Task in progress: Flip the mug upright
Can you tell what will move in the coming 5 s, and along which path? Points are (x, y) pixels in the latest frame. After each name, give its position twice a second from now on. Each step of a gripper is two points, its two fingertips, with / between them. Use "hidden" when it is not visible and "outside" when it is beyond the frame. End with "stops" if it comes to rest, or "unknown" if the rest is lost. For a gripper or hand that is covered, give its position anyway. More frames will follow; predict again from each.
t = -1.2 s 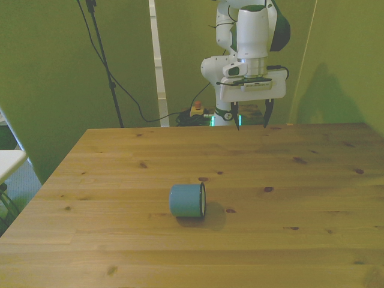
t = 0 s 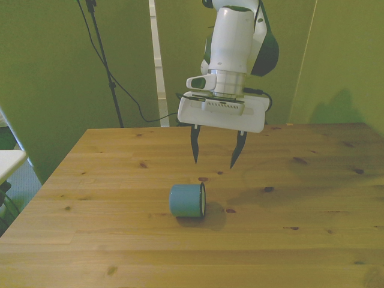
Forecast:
blue enamel mug: (187, 200) (187, 200) (187, 200) (187, 200) (184, 200) (180, 199) (178, 200) (180, 190) (195, 177) (210, 177) (218, 183)
gripper: (197, 161)/(229, 166) (192, 173)/(222, 187) (179, 174)/(205, 194) (171, 172)/(193, 195) (169, 173)/(190, 197) (169, 177)/(185, 194) (169, 183)/(174, 189) (172, 181)/(172, 182) (183, 162)/(183, 162) (208, 172)/(208, 172) (216, 180)/(216, 180)

